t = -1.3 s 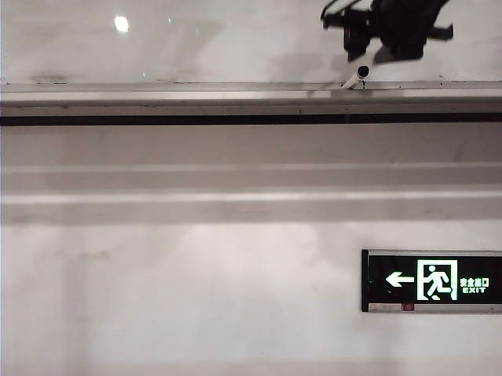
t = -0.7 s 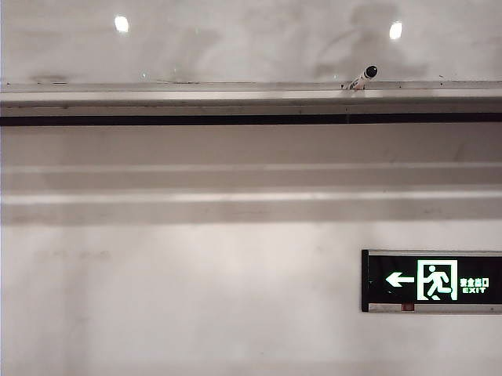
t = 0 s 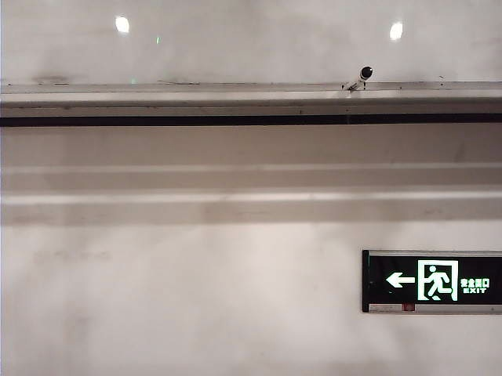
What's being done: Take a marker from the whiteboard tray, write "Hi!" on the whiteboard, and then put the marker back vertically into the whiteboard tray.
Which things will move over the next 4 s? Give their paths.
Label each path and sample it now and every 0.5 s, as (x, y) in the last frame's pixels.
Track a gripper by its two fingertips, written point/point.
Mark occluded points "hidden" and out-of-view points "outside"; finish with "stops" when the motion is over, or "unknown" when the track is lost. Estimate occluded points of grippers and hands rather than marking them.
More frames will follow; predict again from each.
robot's left gripper: outside outside outside (46, 8)/(46, 8) outside outside stops

